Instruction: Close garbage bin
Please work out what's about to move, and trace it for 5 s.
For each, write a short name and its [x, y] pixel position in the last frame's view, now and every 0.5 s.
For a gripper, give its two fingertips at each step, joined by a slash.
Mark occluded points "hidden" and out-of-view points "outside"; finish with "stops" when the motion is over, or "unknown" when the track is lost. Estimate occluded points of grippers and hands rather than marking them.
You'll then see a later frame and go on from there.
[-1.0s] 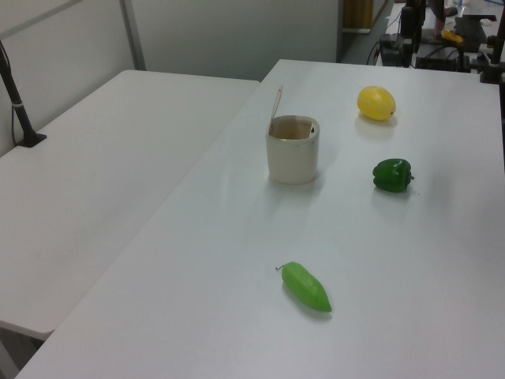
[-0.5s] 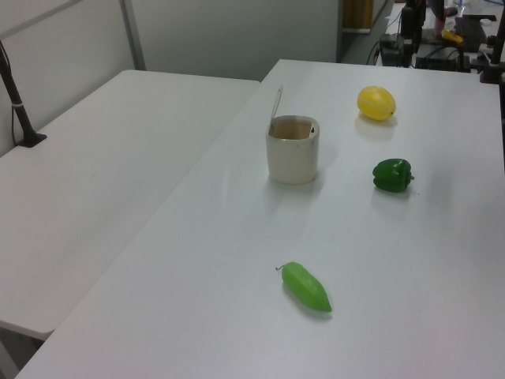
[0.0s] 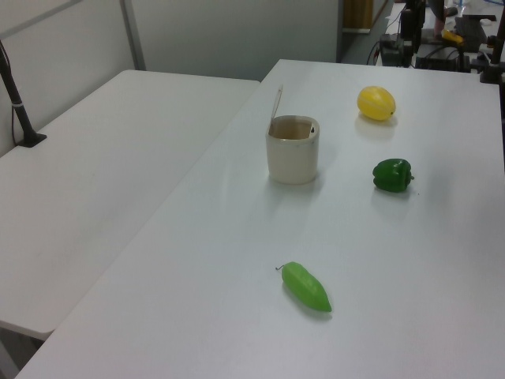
white garbage bin lid: [276, 107] [276, 107] [276, 107] [276, 107] [276, 107] [276, 108] [284, 114] [292, 126] stops
gripper: [416, 46]/[409, 56] [409, 57]/[409, 58] [362, 57]/[362, 57] [300, 57]/[299, 58] [263, 70]/[262, 70] [265, 92]/[264, 92] [287, 106]/[287, 106] [301, 124]/[300, 125] [302, 128]/[302, 128] [302, 126]/[302, 126] [342, 84]/[341, 84]

